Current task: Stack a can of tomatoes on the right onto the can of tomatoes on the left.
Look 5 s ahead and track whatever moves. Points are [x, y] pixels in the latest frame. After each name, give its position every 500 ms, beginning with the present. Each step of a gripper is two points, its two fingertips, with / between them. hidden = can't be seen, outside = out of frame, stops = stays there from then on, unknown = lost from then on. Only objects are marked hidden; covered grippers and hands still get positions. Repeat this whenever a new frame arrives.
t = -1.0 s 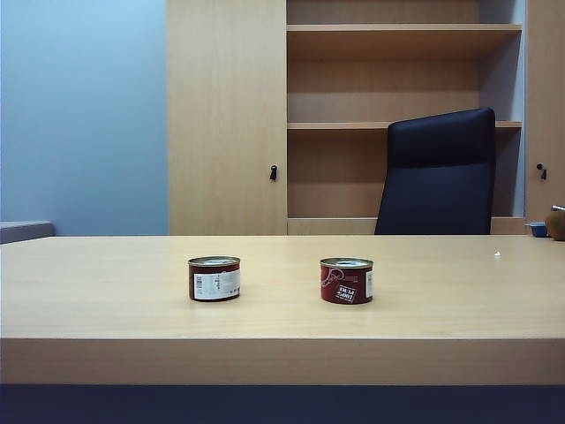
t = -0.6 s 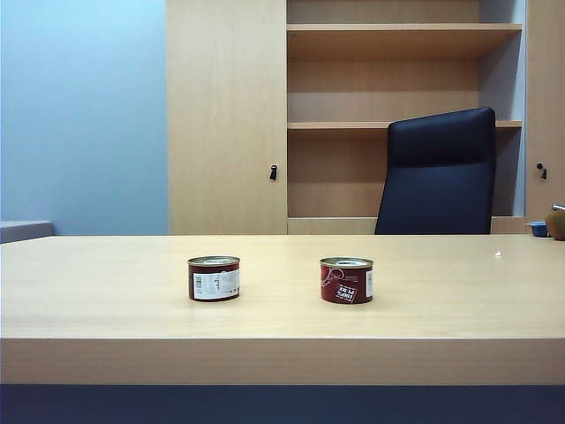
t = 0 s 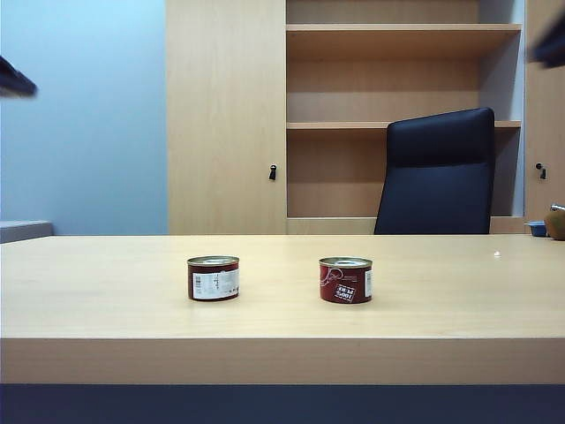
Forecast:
dark red tomato can with 100% pure logo: [346, 281] [346, 281] [346, 281] [344, 282] [308, 238] [236, 221] [218, 245] stops
robot's left gripper: [30, 86]/[30, 86] [106, 138]/[106, 138] [105, 136]/[105, 136] [96, 151]/[96, 151] [98, 150]/[98, 150] [86, 159]/[86, 159] [79, 146]/[79, 146] [75, 146]/[75, 146] [81, 83]/[81, 83] [24, 56]/[24, 56] [23, 61]/[23, 61]
robot's right gripper: [550, 47]/[560, 52] [340, 203]/[387, 200] [305, 260]/[356, 250] [320, 281]/[357, 272] [303, 248]/[335, 242] [209, 219]/[244, 214] [194, 242]/[232, 236] [175, 118]/[232, 121] outside outside outside

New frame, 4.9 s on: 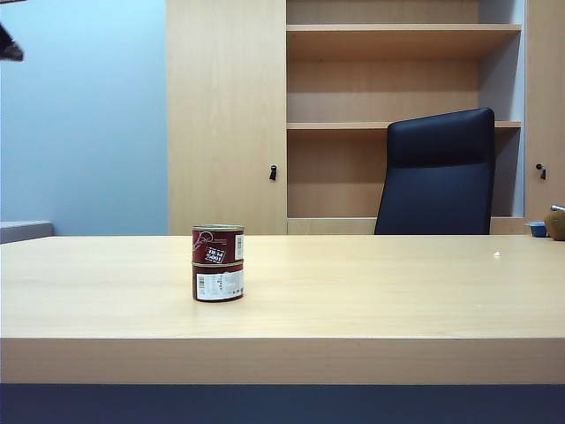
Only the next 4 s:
robot's left gripper: [23, 56]/[23, 56] outside outside outside outside stops

